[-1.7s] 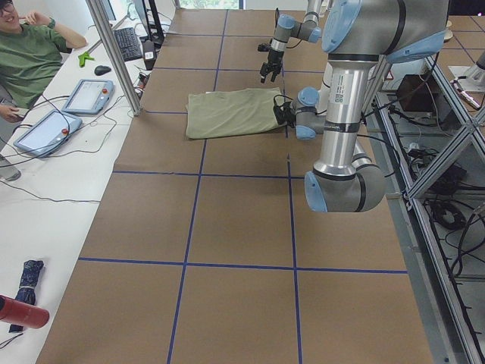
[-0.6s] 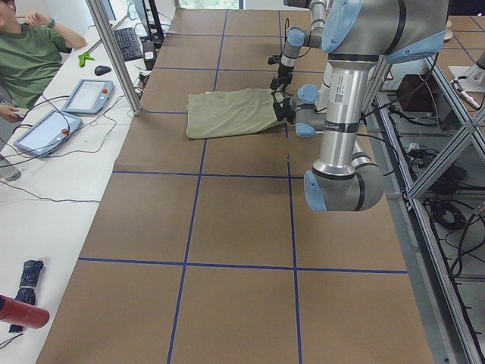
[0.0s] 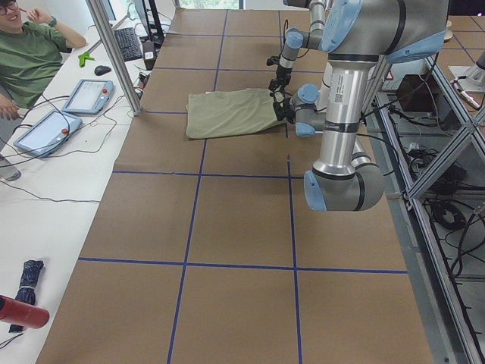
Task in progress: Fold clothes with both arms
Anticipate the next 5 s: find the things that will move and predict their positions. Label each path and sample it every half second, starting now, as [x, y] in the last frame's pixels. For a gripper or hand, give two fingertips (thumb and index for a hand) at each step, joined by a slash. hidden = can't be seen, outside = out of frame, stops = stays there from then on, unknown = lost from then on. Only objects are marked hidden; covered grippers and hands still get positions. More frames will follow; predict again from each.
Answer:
olive green shirt: [233, 113] [235, 111] [237, 110] [239, 109] [245, 111] [252, 115] stops
human hand on the right: [28, 17]/[20, 9] [27, 18]/[20, 10] [26, 19]/[19, 12] [25, 20]/[19, 13] [21, 21]/[14, 17] [17, 23]/[9, 21] [18, 23]/[12, 19] [20, 23]/[15, 18] stops
robot's left gripper: [284, 116]/[284, 116] [284, 116]/[284, 116] [284, 115]/[284, 115] [288, 96]/[288, 96] [288, 79]/[288, 78] [254, 103]/[254, 102] [237, 116]/[237, 116] [233, 123]/[233, 123] [228, 125]/[229, 116] [220, 129]/[224, 113] [219, 128]/[224, 113]
robot's right gripper: [271, 97]/[280, 93] [271, 98]/[279, 94] [273, 98]/[274, 98] [276, 80]/[277, 80] [280, 65]/[281, 64] [260, 83]/[260, 83] [244, 92]/[245, 92] [235, 100]/[236, 99] [228, 98]/[234, 93] [247, 98]/[250, 90] [248, 107]/[249, 96]

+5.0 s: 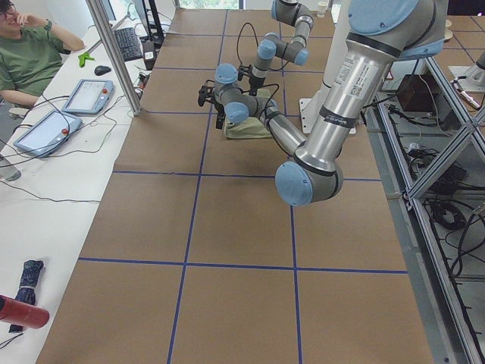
robot's left gripper: [219, 129]/[224, 113] [219, 127]/[224, 111] [219, 125]/[224, 109] [209, 134]/[214, 117] [181, 167]/[194, 152] [172, 218]/[189, 200] [190, 250]/[202, 225] [214, 269]/[221, 242] [218, 269]/[225, 242] [216, 266]/[223, 239] [216, 264]/[223, 237]
robot's right gripper: [248, 107]/[249, 96] [216, 100]/[219, 88] [195, 82]/[197, 70] [191, 63]/[192, 54] [197, 28]/[194, 20] [218, 9]/[216, 3] [237, 6]/[236, 0] [242, 4]/outside stops

